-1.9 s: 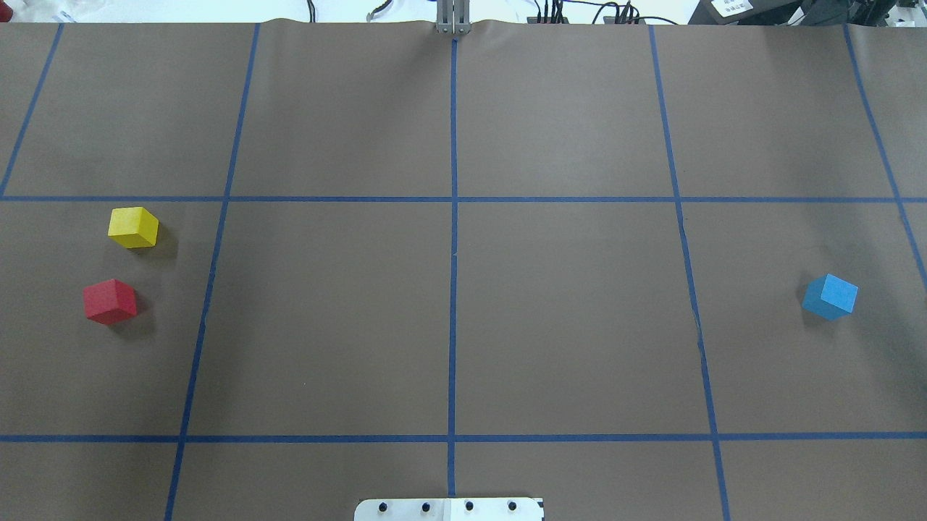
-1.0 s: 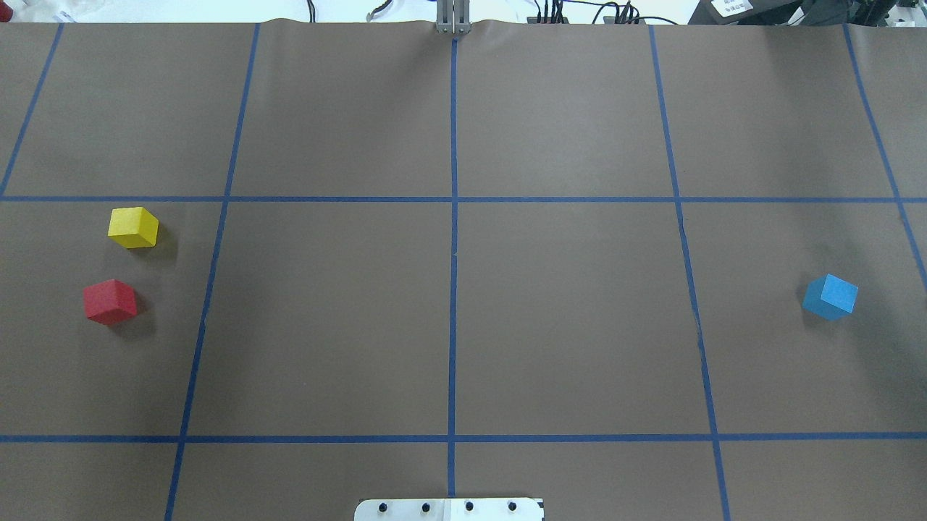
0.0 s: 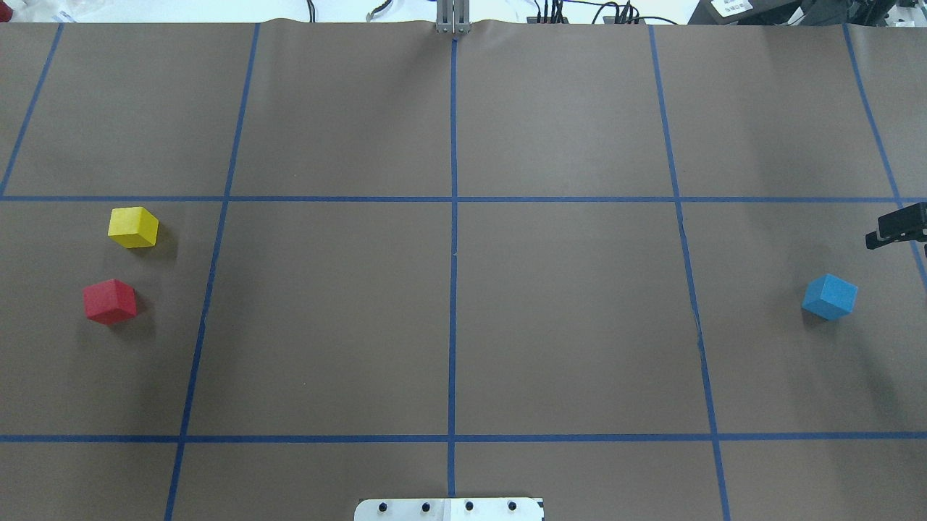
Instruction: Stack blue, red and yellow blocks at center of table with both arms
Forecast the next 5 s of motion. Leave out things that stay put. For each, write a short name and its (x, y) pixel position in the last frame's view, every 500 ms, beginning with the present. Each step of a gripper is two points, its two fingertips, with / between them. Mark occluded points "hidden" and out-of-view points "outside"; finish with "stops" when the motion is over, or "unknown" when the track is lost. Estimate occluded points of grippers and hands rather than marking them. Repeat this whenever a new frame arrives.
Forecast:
blue block: (830, 297) (830, 297) (830, 297) (815, 292) (790, 281) (761, 269) (631, 232) (491, 229) (451, 245) (457, 253) (458, 253)
robot's right gripper: (869, 242)/(923, 249) (832, 268)/(888, 290) (815, 278)/(869, 303) (809, 284)/(862, 308) (801, 291)/(834, 302) (745, 271)/(775, 268) (610, 229)/(641, 226) (472, 224)/(504, 225) (437, 249)/(467, 250) (438, 242)/(481, 244) (464, 170)/(518, 174)

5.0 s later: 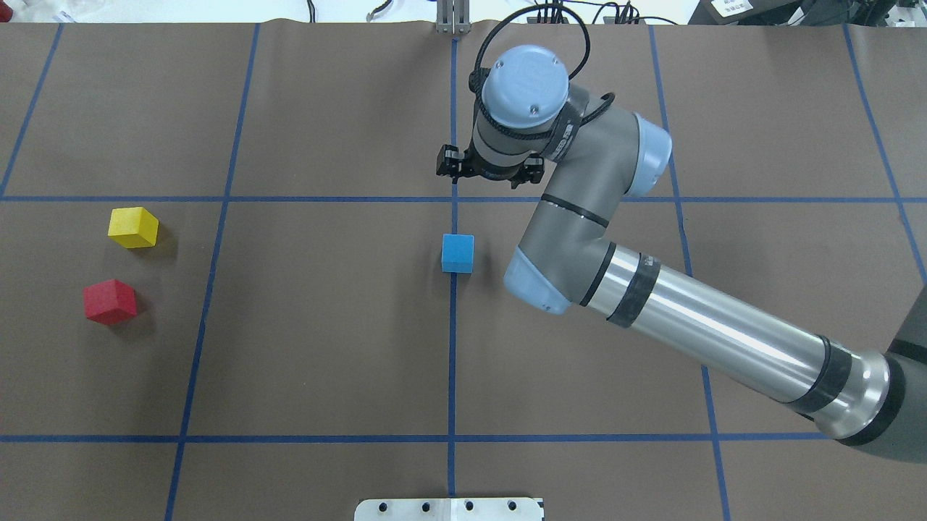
red block: (110, 301) (110, 301) (110, 301) (110, 301) (110, 301) (110, 301) (114, 301) (137, 289) (245, 238) (391, 207) (447, 218)
robot's left gripper: outside outside outside/(44, 173) (61, 230)/(115, 231) (66, 275)/(122, 265) (78, 297)/(134, 285) (93, 306)/(141, 297) (117, 296)/(150, 291) (227, 241)/(263, 239) (374, 204)/(409, 204) (431, 216)/(464, 219)
robot's right gripper: (459, 178)/(512, 182) (593, 101)/(649, 98) (787, 89)/(839, 72) (842, 100)/(892, 81) (844, 101)/(894, 82) (845, 102)/(894, 83) (845, 103)/(895, 84) (845, 103)/(895, 84) (848, 108)/(898, 89) stops

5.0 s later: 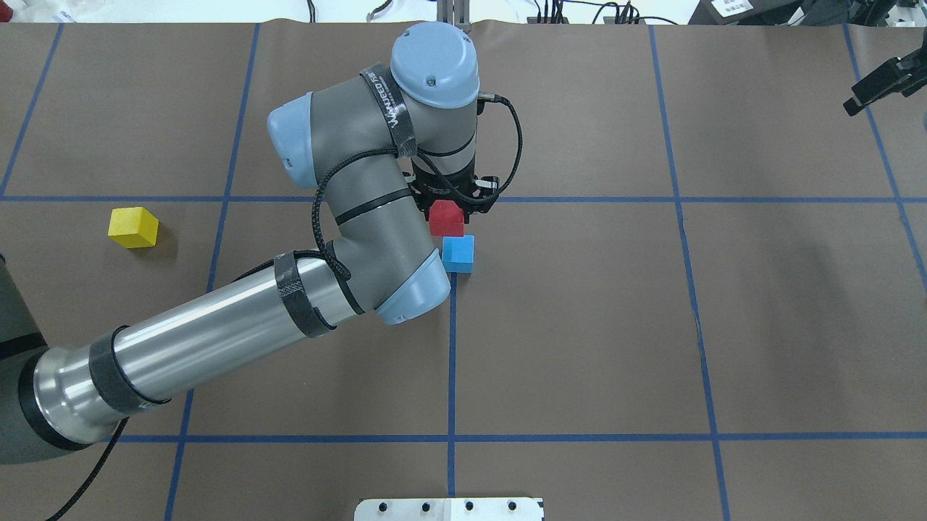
red block: (446, 217) (451, 229) (454, 239) stops
yellow block: (133, 227) (133, 227) (133, 227) (133, 227) (133, 227) hidden (133, 227) (133, 227) (133, 227) (140, 227) (175, 203)
robot's left gripper: (430, 216)/(463, 218) (436, 229)/(468, 232) (438, 238)/(470, 241) (433, 236)/(477, 240) (385, 201)/(443, 206) (173, 150)/(228, 164) (67, 169)/(121, 183) (74, 194)/(125, 200) (105, 223)/(156, 223) (112, 231)/(160, 232) (146, 221)/(176, 222)

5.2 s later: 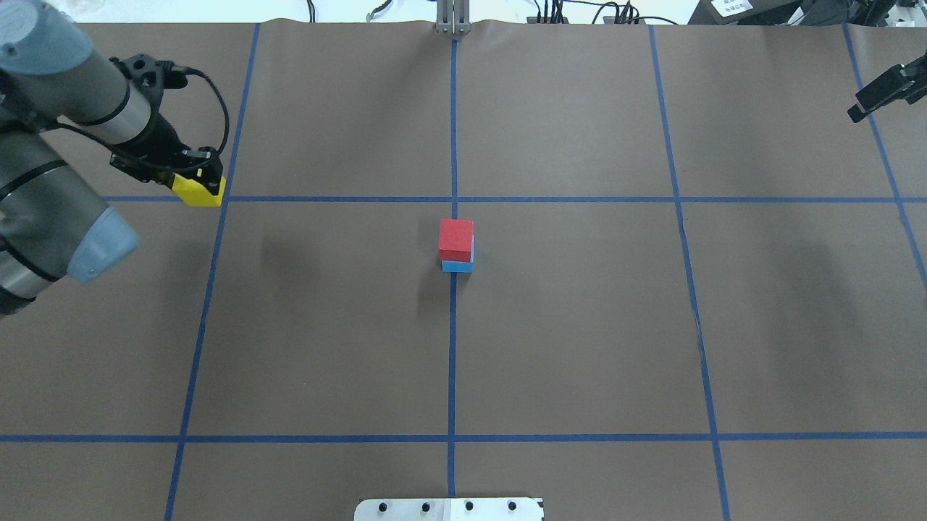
yellow block: (198, 185) (346, 198) (443, 208) (447, 215) (451, 222) stops
robot's left gripper: (186, 192)/(217, 193) (326, 188)/(362, 189) (439, 213)/(474, 213) (443, 223)/(477, 224) (436, 226)/(470, 228) (436, 227)/(470, 229) (439, 227)/(473, 229) (436, 227)/(475, 229) (413, 210)/(470, 213) (226, 149)/(287, 163) outside
robot's right gripper: (853, 117)/(904, 100) (854, 119)/(905, 102) (854, 119)/(905, 102) (854, 119)/(905, 102) (854, 119)/(905, 102) (855, 119)/(905, 102) (854, 119)/(905, 102) (855, 119)/(905, 102) (855, 119)/(905, 102) (858, 122)/(908, 105) outside

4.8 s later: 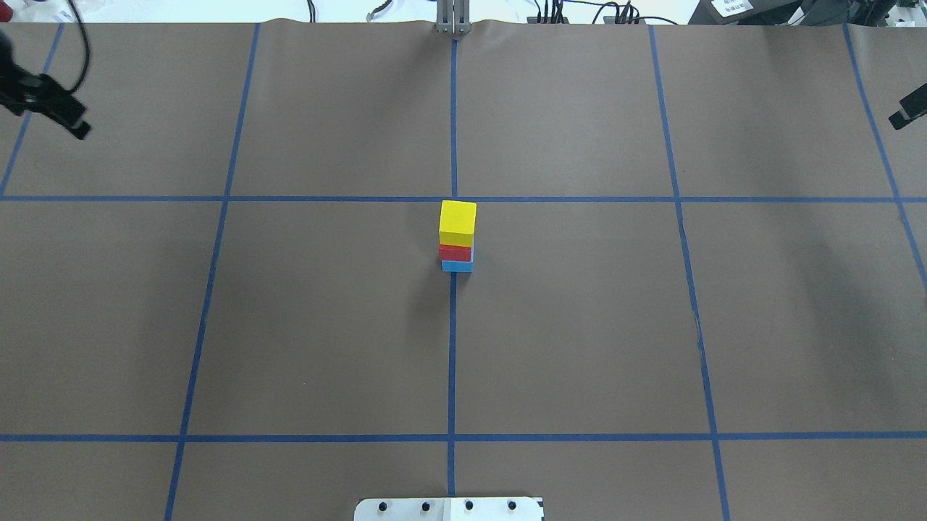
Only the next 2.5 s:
robot's left gripper: (31, 116)/(89, 138) outside outside outside outside outside
robot's right gripper: (893, 125)/outside outside outside outside outside outside

